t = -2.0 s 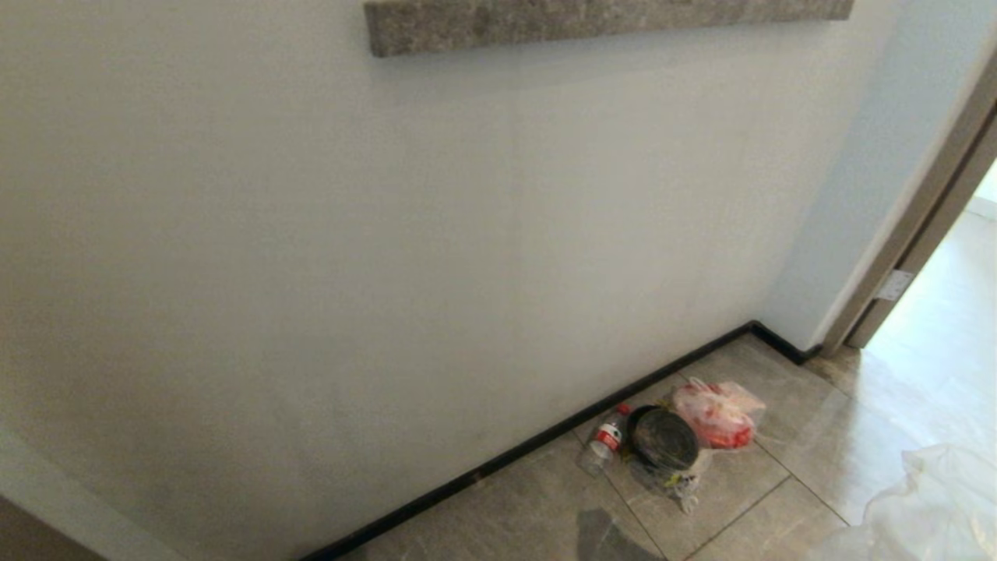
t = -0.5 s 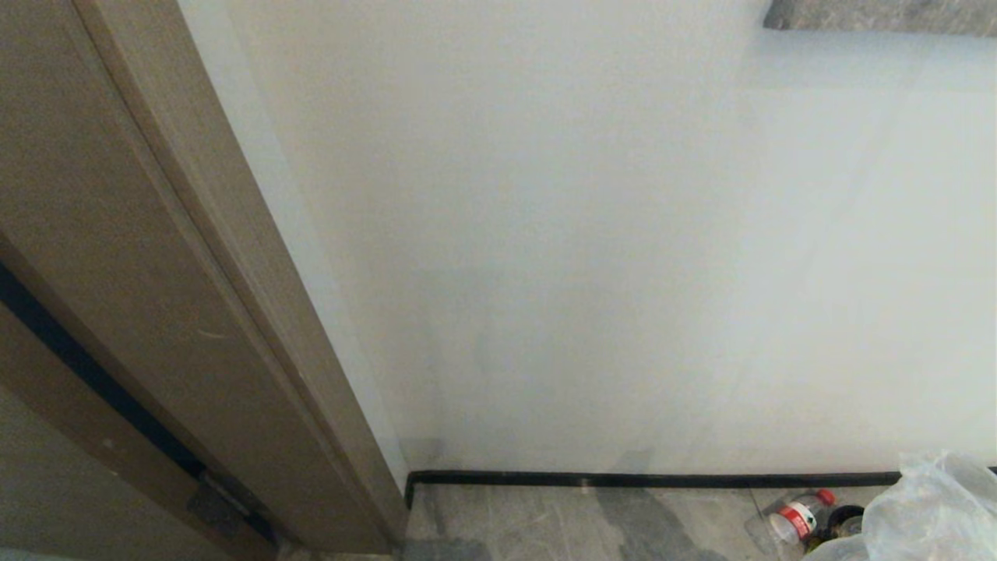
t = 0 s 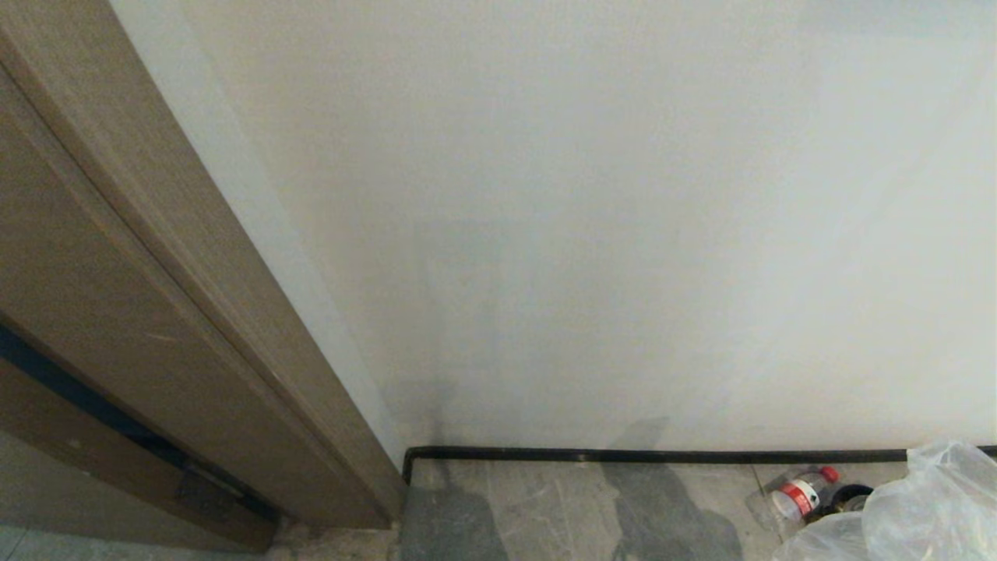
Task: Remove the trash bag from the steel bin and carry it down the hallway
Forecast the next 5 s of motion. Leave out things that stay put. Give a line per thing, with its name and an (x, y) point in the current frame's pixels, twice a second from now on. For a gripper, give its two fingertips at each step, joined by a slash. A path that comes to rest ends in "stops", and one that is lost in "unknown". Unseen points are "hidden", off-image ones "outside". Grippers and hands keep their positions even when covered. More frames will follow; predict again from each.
translucent plastic trash bag: (913, 516) (901, 517) (890, 517) (880, 511) (870, 506) (857, 506) (840, 513) (810, 516) (753, 496) (727, 490) (720, 492)
right gripper: outside outside outside outside outside outside outside (852, 556)/(857, 552) (787, 514)/(791, 508) (756, 505)/(760, 499) (737, 510)/(742, 504)

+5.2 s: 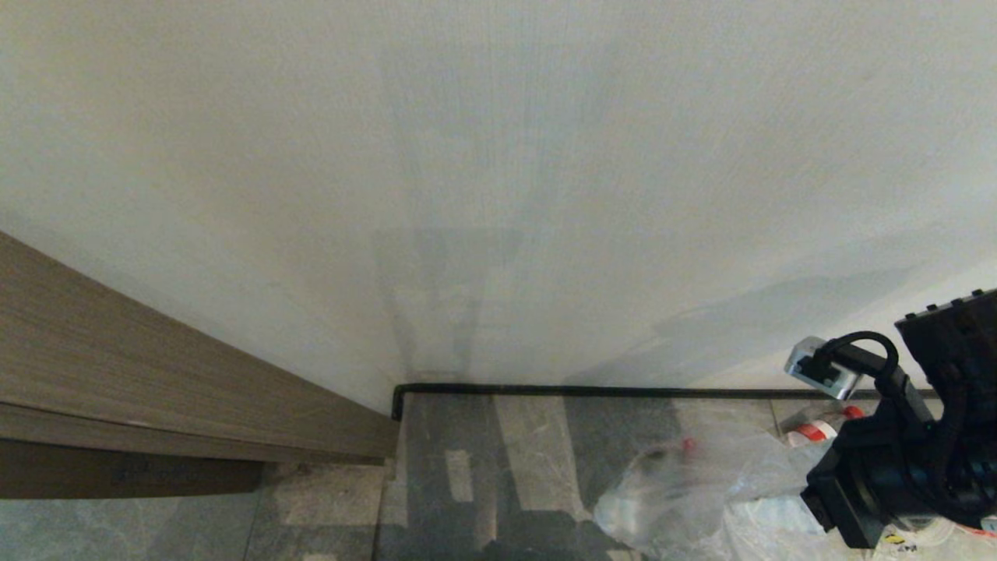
translucent plastic trash bag: (718, 494) (718, 483) (725, 474) (737, 472) (747, 470) (751, 469) (748, 469) (744, 469) (742, 469) stops
right gripper: (731, 513)/(735, 506) (714, 487)/(719, 481) (709, 467)/(714, 460) (712, 445)/(719, 434) (785, 443)/(792, 430) (925, 491)/(932, 483) outside outside outside outside outside

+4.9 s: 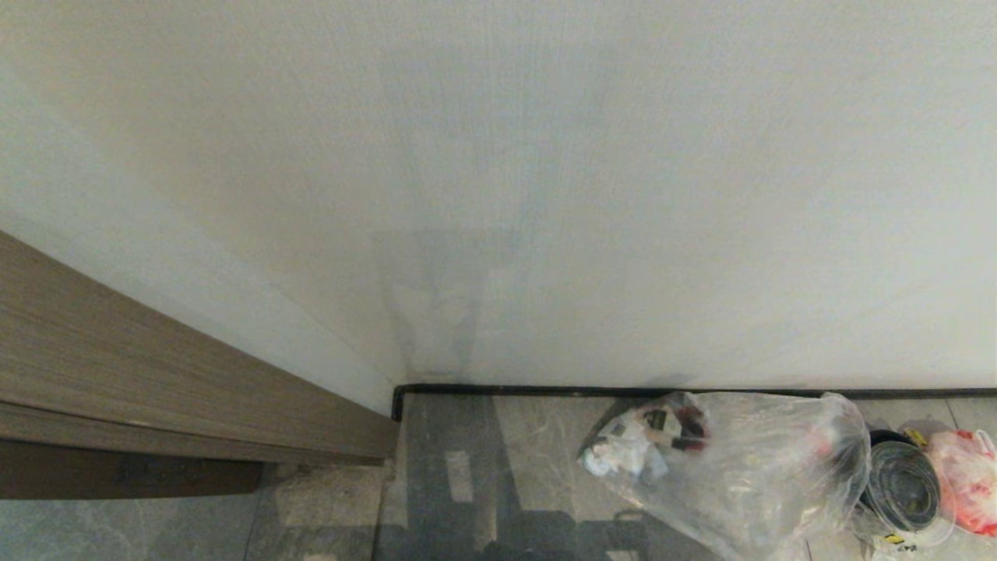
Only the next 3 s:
translucent plastic trash bag: (735, 469) (734, 469) (732, 473) (726, 482) (721, 494) (716, 508) (712, 523)

